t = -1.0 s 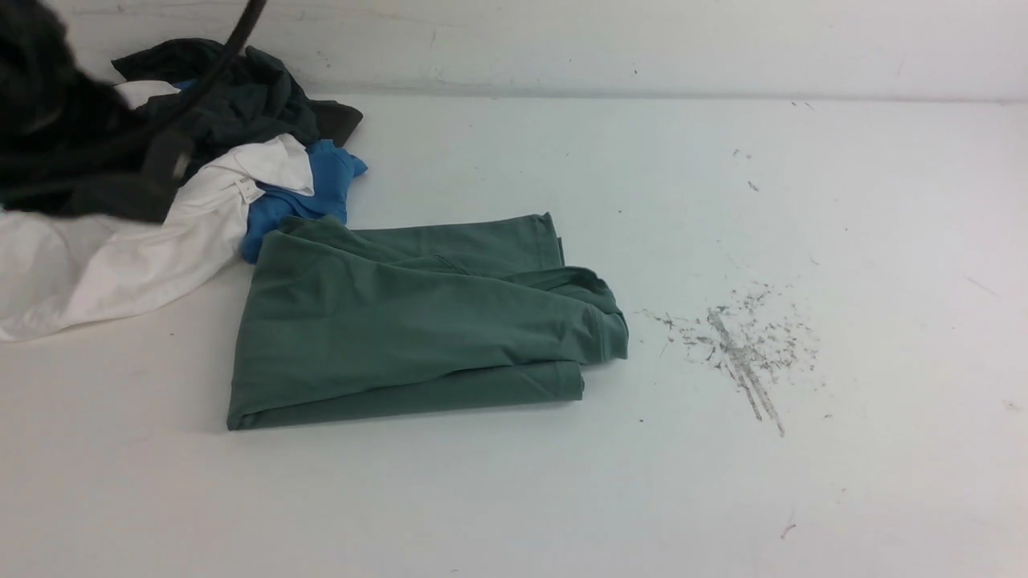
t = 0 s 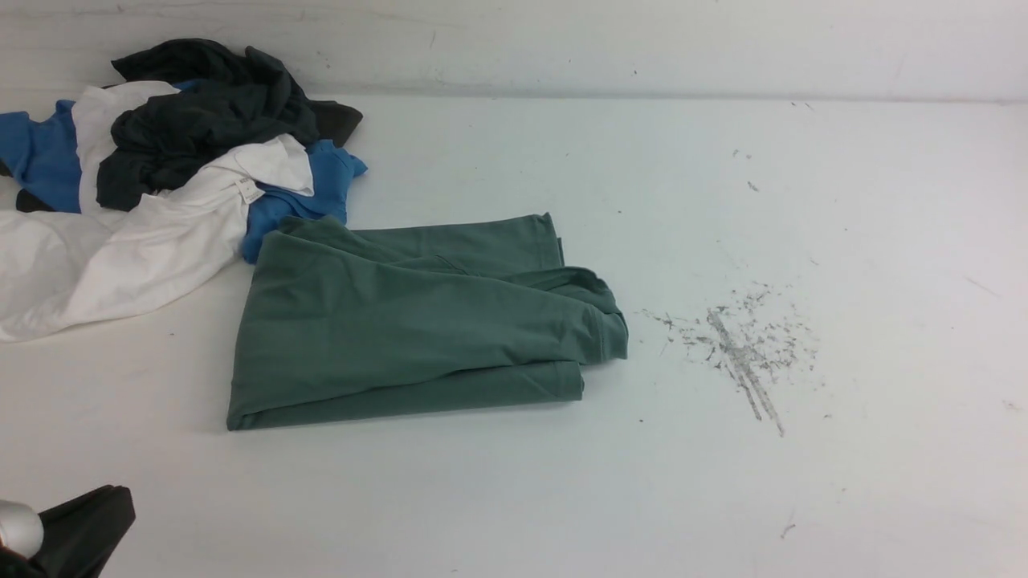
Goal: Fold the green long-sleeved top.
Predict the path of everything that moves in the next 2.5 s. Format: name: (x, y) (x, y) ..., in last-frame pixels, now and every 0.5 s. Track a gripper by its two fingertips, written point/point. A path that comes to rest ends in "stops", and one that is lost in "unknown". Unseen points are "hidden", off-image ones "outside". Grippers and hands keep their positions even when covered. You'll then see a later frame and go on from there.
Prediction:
robot's left gripper: (126, 504)/(126, 504) (77, 572)/(77, 572) (34, 574)/(34, 574) stops

